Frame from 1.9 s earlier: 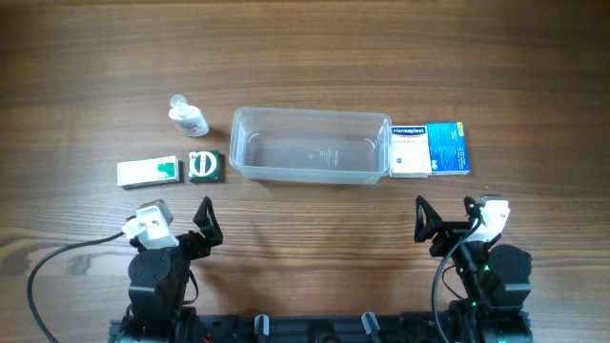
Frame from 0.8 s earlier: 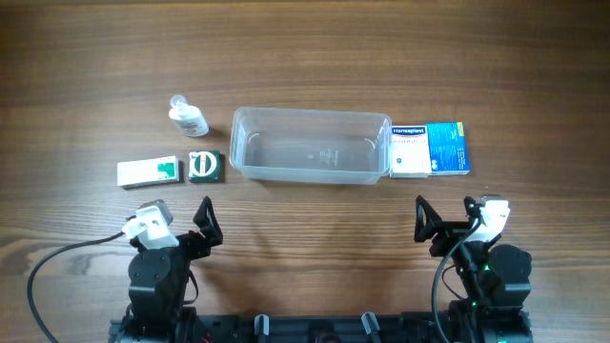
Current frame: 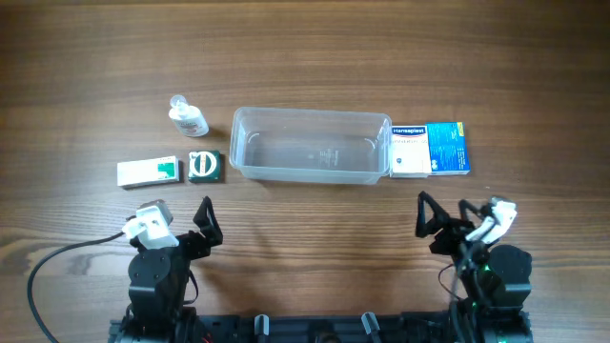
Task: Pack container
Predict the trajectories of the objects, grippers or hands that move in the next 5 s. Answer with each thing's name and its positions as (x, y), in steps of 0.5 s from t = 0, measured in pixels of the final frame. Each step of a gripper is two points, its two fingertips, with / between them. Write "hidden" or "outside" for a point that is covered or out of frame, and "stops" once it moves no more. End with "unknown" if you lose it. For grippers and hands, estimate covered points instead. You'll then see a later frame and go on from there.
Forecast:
white Hansaplast box: (410, 152) (410, 152) (410, 152) (410, 152) (410, 152) (410, 152) (410, 152) (413, 152) (428, 154) (437, 154) (437, 153)
blue box: (447, 149) (447, 149) (447, 149) (447, 149) (447, 149) (447, 149) (447, 149) (451, 148) (466, 147) (475, 147) (476, 146)
robot's right gripper: (423, 194)/(459, 202) (416, 186)/(439, 175) (425, 124)/(470, 131) (428, 118)/(469, 131) (419, 143)/(435, 148) (402, 147)/(402, 147) (391, 144)/(391, 144) (390, 158)/(390, 158) (405, 155)/(409, 157) (416, 113)/(460, 119) (420, 143)/(464, 146)

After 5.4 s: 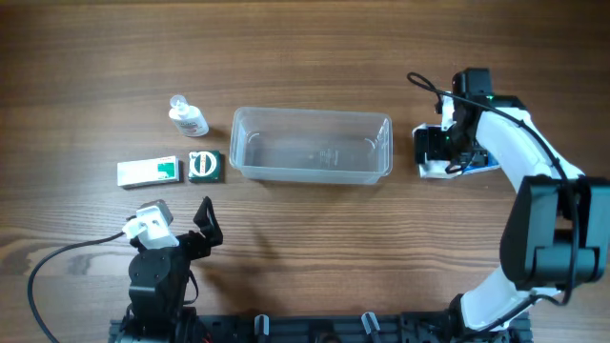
white Hansaplast box: (437, 152) (437, 151) (435, 153) (435, 157) (437, 139) (399, 128) (368, 139) (367, 142) (363, 148) (360, 151) (359, 152)
robot's right gripper: (417, 158)/(458, 160) (415, 160)/(457, 165) (416, 154)/(456, 161) (418, 159)/(451, 166) (432, 134)/(463, 140) (371, 136)/(401, 140) (354, 143)/(382, 149) (352, 146)/(384, 152) (353, 142)/(388, 146) (366, 124)/(385, 126) (350, 130)/(351, 130)

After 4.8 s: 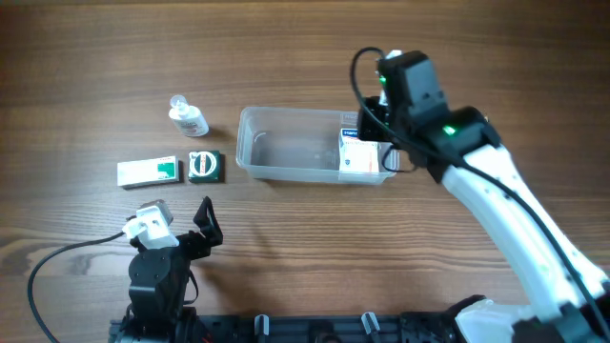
robot's right gripper: (365, 114)/(367, 114) (352, 150)/(352, 150) (353, 156)/(354, 156) (355, 136)/(355, 136) (344, 143)/(345, 143) (338, 148)/(339, 148) (350, 152)/(350, 151) (400, 97)/(409, 98) (464, 114)/(515, 120) (450, 143)/(495, 139) (452, 150)/(496, 145)

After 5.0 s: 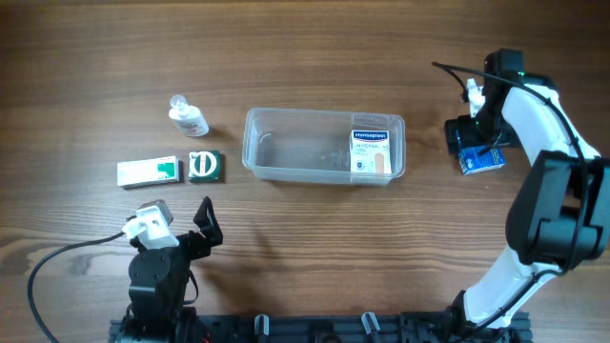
blue box: (477, 146) (478, 147) (481, 148) (483, 146) (482, 144) (482, 144) (481, 144) (470, 147) (461, 150) (460, 155) (460, 146)
robot's right gripper: (453, 149)/(497, 144) (453, 149)/(497, 151) (456, 150)/(501, 154) (460, 128)/(506, 132) (460, 140)/(506, 134) (460, 151)/(505, 144) (452, 148)/(495, 149) (437, 139)/(477, 151) (447, 141)/(492, 146) (436, 155)/(474, 158) (433, 165)/(461, 173)

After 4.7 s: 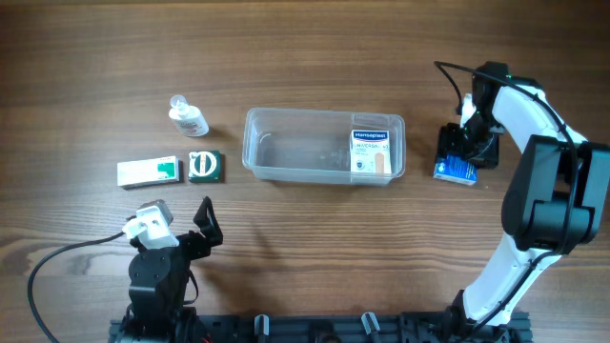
blue box: (459, 157) (461, 137) (397, 127) (354, 135) (340, 145) (344, 134) (344, 135) (342, 144) (339, 148) stops
robot's right gripper: (439, 161)/(469, 167) (439, 147)/(468, 158) (379, 129)/(412, 135) (325, 141)/(356, 145) (322, 153)/(351, 157) (325, 136)/(357, 139) (326, 144)/(357, 146) (325, 150)/(356, 152) (321, 153)/(356, 155) (323, 154)/(354, 154) (310, 142)/(311, 142)

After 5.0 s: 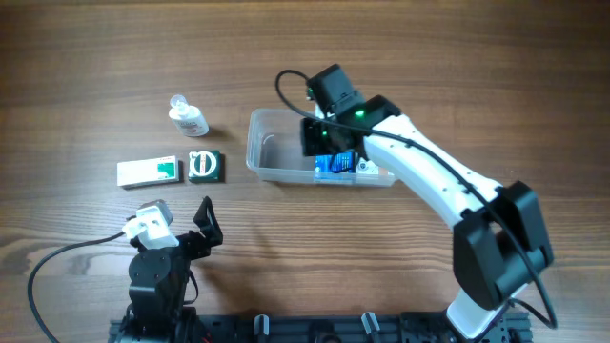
robot's left gripper: (161, 212)/(205, 200) (161, 212)/(205, 200) (161, 212)/(205, 200) (161, 212)/(205, 200) (162, 206)/(206, 195) (153, 212)/(197, 199) (107, 181)/(166, 159) (136, 168)/(192, 150) (137, 165)/(192, 147) (137, 169)/(192, 152) (115, 184)/(168, 156)
robot's right gripper: (310, 142)/(311, 142) (317, 155)/(317, 155) (331, 148)/(336, 148) (412, 78)/(472, 81) (522, 129)/(579, 155) (484, 97)/(543, 125) (443, 100)/(499, 122) (512, 82)/(572, 114) (552, 122)/outside (545, 127)/(606, 159) (545, 127)/(606, 159)

